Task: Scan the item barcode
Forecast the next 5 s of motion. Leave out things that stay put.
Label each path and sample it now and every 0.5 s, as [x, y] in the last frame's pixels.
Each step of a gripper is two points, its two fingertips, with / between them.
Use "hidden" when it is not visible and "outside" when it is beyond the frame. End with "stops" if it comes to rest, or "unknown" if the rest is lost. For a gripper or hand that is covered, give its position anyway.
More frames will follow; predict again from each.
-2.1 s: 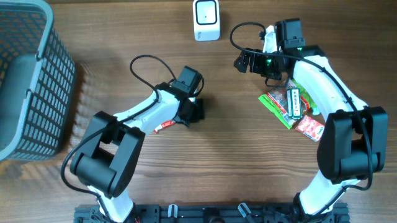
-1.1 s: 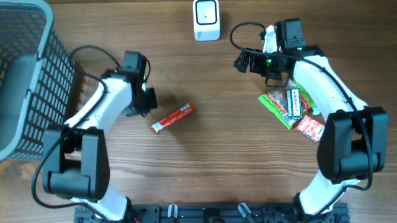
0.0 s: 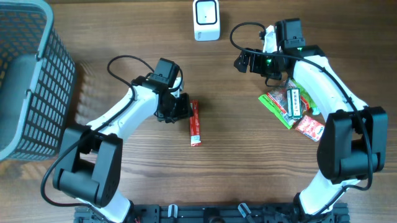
red coffee stick sachet: [195, 123] [195, 123] [193, 123] [190, 107] [189, 92] [182, 105] [176, 117] [172, 125] [172, 125] [174, 121] [176, 118]
robot's left gripper: [183, 117]/[193, 115] [190, 123]/[196, 122] [191, 123]/[192, 123] [190, 108]/[190, 108] [188, 93]/[188, 93] [193, 83]/[193, 83] [185, 83]/[185, 83] [160, 121]/[178, 108] [158, 128]/[174, 116] [162, 121]/[169, 116] [164, 115]/[170, 110]
robot's right gripper: [235, 64]/[259, 69] [235, 64]/[259, 69] [235, 64]/[259, 69] [235, 69]/[258, 80] [221, 93]/[230, 94] [198, 100]/[202, 99] [196, 97]/[198, 96] [203, 109]/[212, 106] [196, 119]/[206, 113] [187, 127]/[197, 117] [180, 124]/[187, 113]

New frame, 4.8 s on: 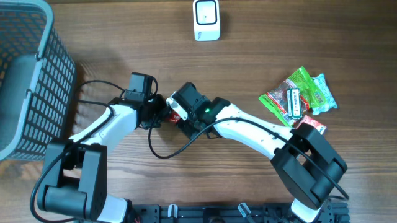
red coffee stick sachet: [176, 118] [176, 118] [176, 120] [177, 120] hidden [179, 121] [183, 116] [194, 103] [209, 68] [212, 22] [201, 13]
robot's left gripper: [164, 116]/[170, 111] [164, 115]/[171, 110] [160, 116]/[167, 110] [158, 116]/[165, 110] [156, 116]/[162, 110] [156, 115]/[158, 112] [155, 114]/[160, 108] [137, 103]/[152, 83] [130, 108]/[147, 88] stops
robot's right gripper: [182, 128]/[191, 117] [181, 120]/[186, 112] [183, 126]/[189, 111] [178, 126]/[181, 113] [176, 126]/[178, 115] [173, 122]/[175, 109] [178, 122]/[178, 121] [193, 109]/[194, 108] [224, 89]/[225, 89] [211, 32]/[212, 32] [208, 26]/[208, 26]

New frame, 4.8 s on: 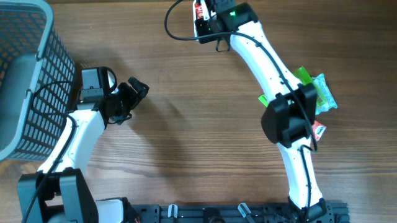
red coffee stick sachet: [199, 14] [204, 12] [222, 22] [242, 45] [248, 73] [253, 101] stops
robot's right gripper: [205, 31]/[206, 31] [210, 26]/[210, 26] [215, 36]/[216, 36] [256, 53]/[256, 53] [269, 82]/[270, 82] [258, 88]/[288, 89] [248, 24]/[277, 25] [239, 17]/[268, 16] outside [318, 47]/[375, 40] [347, 96]/outside

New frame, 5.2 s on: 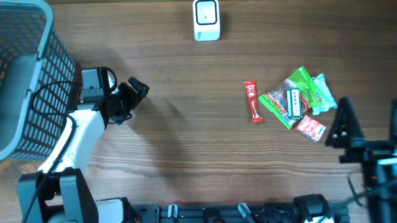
robot's left gripper: [130, 108]/[147, 88] [130, 108]/[147, 88] [130, 108]/[147, 88] [130, 108]/[147, 88] [130, 108]/[147, 88] [130, 108]/[147, 88] [105, 90]/[126, 75] [109, 138]/[131, 124] [101, 113]/[124, 112] [105, 115]/[126, 110] [104, 119]/[135, 117]
robot's right gripper: [332, 102]/[384, 100] [308, 110]/[351, 106] [284, 112]/[317, 109] [272, 120]/[306, 111] stops

